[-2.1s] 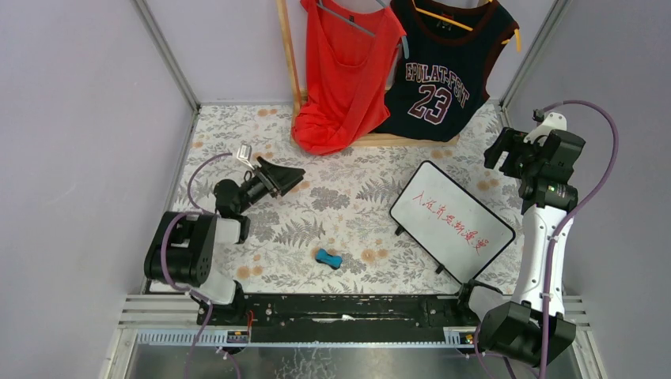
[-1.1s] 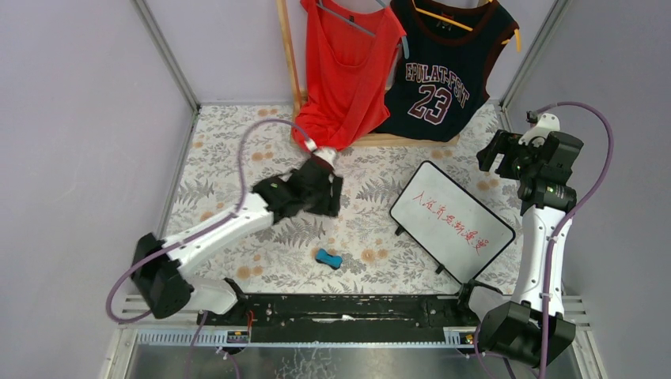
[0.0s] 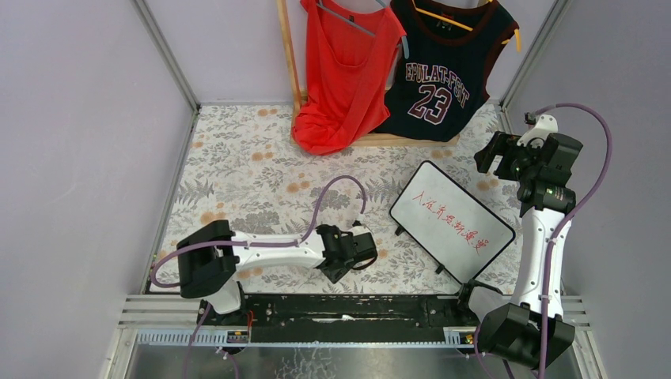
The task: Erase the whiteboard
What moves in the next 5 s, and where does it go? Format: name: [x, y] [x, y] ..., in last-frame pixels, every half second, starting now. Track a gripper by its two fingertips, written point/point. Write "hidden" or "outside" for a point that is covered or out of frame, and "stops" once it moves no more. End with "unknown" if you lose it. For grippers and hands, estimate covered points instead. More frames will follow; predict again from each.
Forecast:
left gripper: [347, 271]/[333, 283] [351, 268]/[338, 278] [356, 266]/[345, 273] [347, 258]/[333, 261] [343, 256]/[327, 254] [339, 263]/[322, 253] [336, 267]/[319, 254] [334, 266]/[319, 253] [336, 264]/[320, 252] [338, 263]/[322, 251] [340, 252]/[325, 249]

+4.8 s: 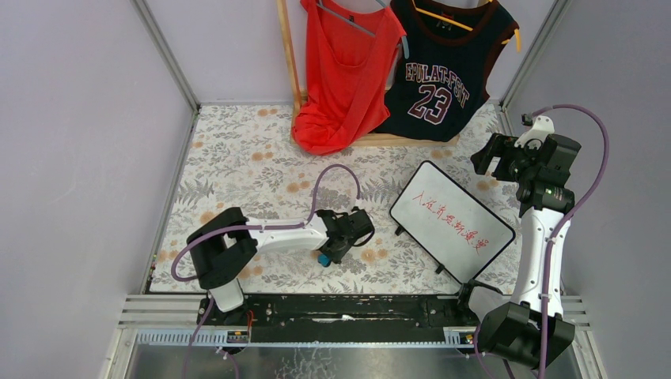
blue eraser: [328, 257] hidden hidden [364, 220] [376, 219] [380, 218] [387, 218] [395, 216] [407, 210] [414, 199] [407, 188]
left gripper: [338, 263]/[322, 251] [344, 233]/[330, 244] [354, 214]/[339, 240] [370, 214]/[355, 239] [382, 215]/[367, 238] [387, 214]/[372, 238] [392, 214]/[379, 236] [400, 212]/[388, 233] [414, 206]/[400, 227] [421, 193]/[406, 215] [414, 181]/[399, 204]
right gripper: [475, 172]/[493, 177] [480, 163]/[493, 170] [482, 163]/[496, 168] [485, 187]/[501, 191] [484, 204]/[500, 206] [479, 204]/[495, 205] [475, 207]/[489, 207] [471, 209]/[479, 210] [469, 210]/[474, 211] stops

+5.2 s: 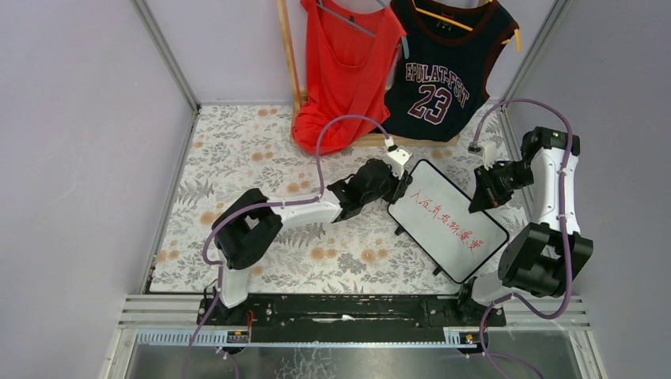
blue eraser: [404, 185] [410, 185] [442, 209] hidden hidden hidden hidden hidden hidden hidden hidden
left gripper: [411, 178]/[396, 201] [417, 179]/[403, 202] [451, 203]/[433, 225] [444, 196]/[426, 219] [424, 183]/[409, 207] [429, 191]/[413, 215] [448, 216]/[429, 240] [420, 188]/[404, 212] [425, 194]/[409, 218] [442, 213]/[424, 237] [421, 195]/[405, 219]

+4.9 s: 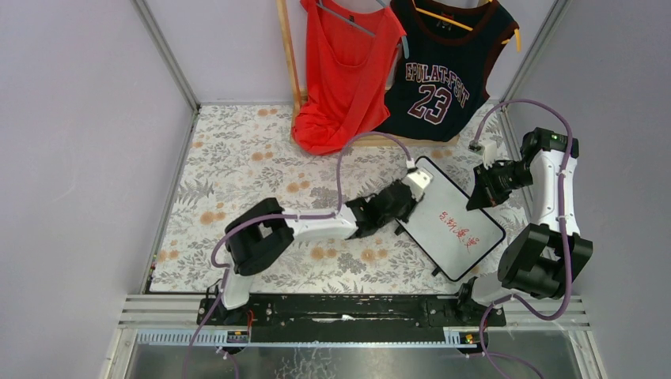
left gripper: [421, 196]/[406, 220] [416, 185]/[402, 211] [449, 214]/[432, 236] [463, 231]/[446, 253] [445, 204]/[429, 227] [445, 206]/[430, 228] [459, 226]/[441, 248] [443, 213]/[427, 235] [434, 201]/[418, 223] [469, 243]/[454, 264] [479, 259]/[462, 280]

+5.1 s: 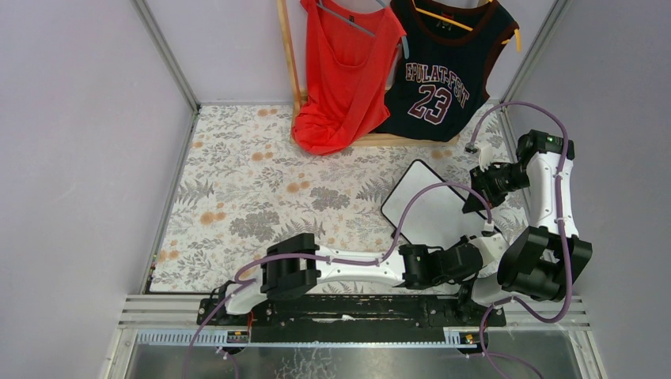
left gripper: [480, 261]/[462, 282] [471, 244]/[454, 265] [463, 224]/[446, 245] [477, 232]/[461, 254] [482, 243]/[465, 265] [478, 238]/[461, 260] [474, 234]/[458, 256] [489, 254]/[473, 275] [486, 256]/[470, 277] [473, 239]/[456, 261] [475, 246]/[458, 268]

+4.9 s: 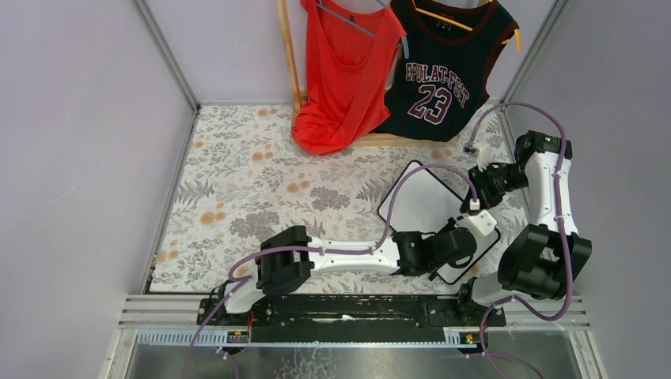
left gripper: [474, 244]/[457, 266] [478, 257]/[461, 278] [472, 252]/[455, 274] [449, 219]/[432, 241] [476, 267]/[459, 288] [485, 270]/[468, 291] [470, 247]/[453, 268] [451, 229]/[435, 251] [426, 219]/[412, 239] [400, 208]/[388, 228] [374, 200]/[361, 219]
right gripper: [460, 210]/[465, 211] [460, 210]/[465, 211] [460, 210]/[465, 211] [460, 210]/[465, 211] [459, 210]/[465, 211] [459, 210]/[464, 211] [459, 210]/[464, 211] [459, 212]/[466, 212] [459, 215]/[469, 214] [459, 211]/[473, 210] [462, 187]/[479, 187]

